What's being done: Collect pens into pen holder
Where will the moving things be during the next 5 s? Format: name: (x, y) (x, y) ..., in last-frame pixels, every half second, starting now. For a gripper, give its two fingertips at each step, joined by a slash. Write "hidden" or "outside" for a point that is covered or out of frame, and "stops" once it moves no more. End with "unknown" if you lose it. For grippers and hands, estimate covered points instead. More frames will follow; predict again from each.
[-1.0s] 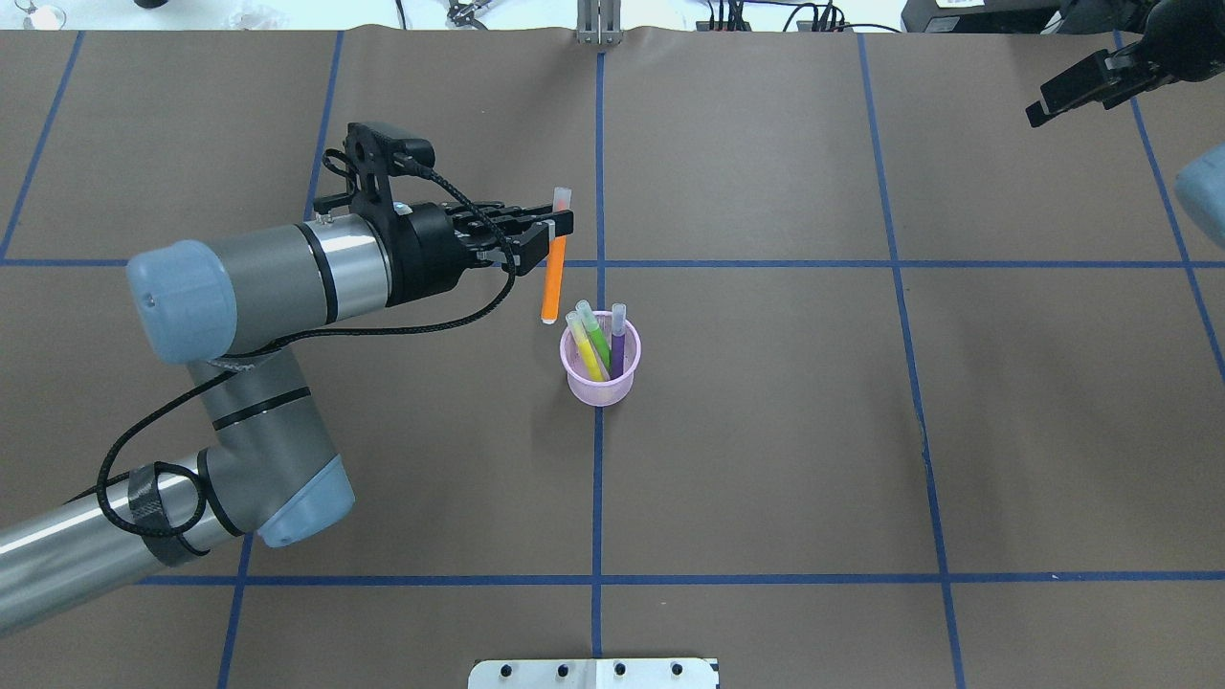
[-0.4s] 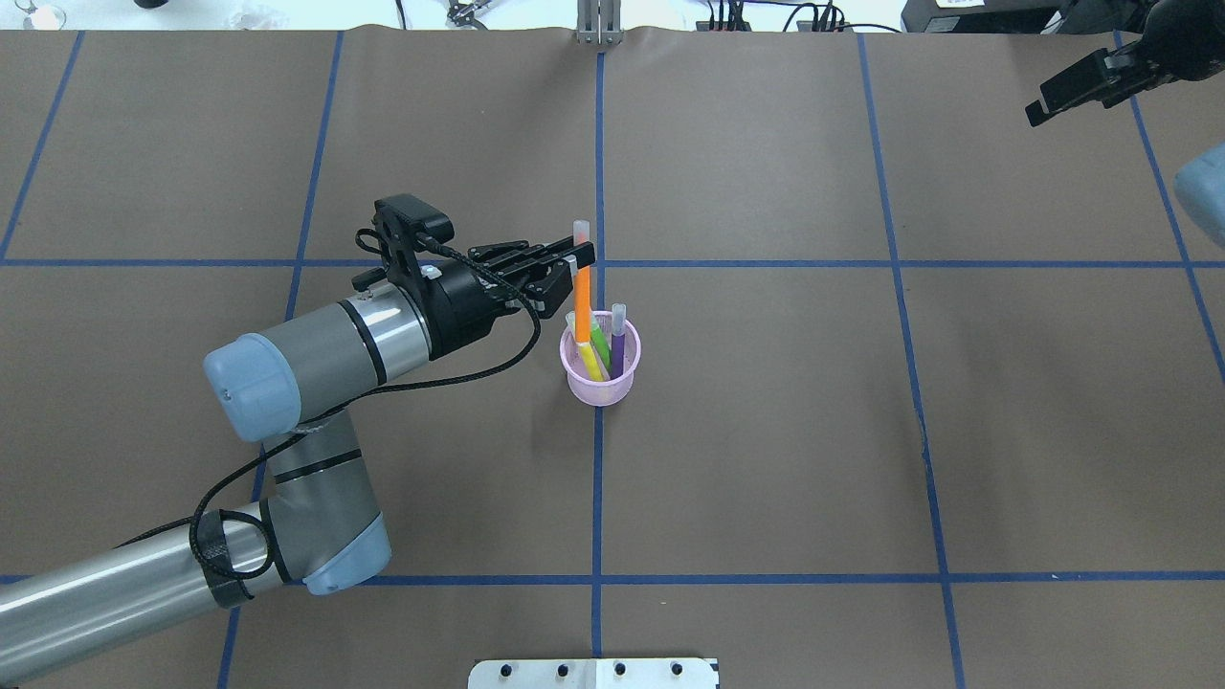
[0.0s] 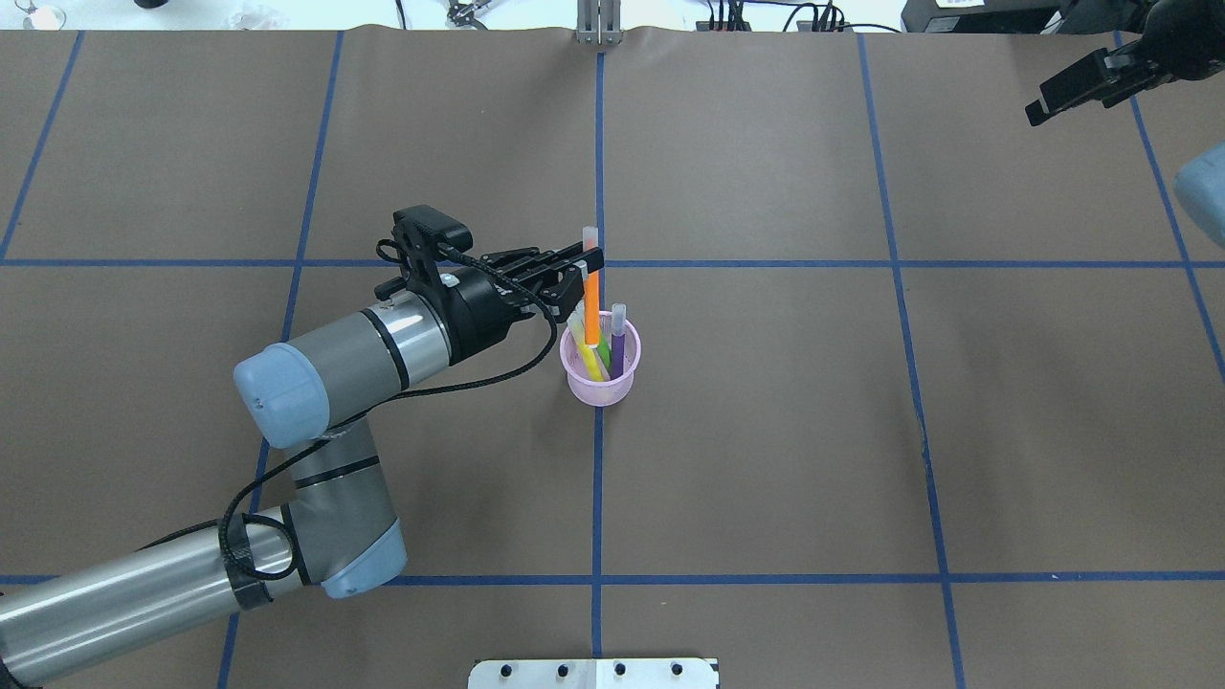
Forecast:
orange highlighter pen: (591, 287) (605, 294) (605, 341) (605, 352) stops
robot's left gripper: (593, 249)/(603, 254) (609, 258)/(620, 263) (602, 258)/(623, 268) (578, 252)/(631, 276) (514, 240)/(566, 265) (345, 189)/(400, 208) (127, 188)/(182, 216) outside/(1, 220) outside outside outside
robot's right gripper: (1031, 118)/(1099, 100) (1031, 118)/(1100, 100) (1031, 118)/(1100, 100) (1034, 116)/(1104, 99) (1067, 104)/(1138, 90) (1176, 145)/outside outside outside outside stops

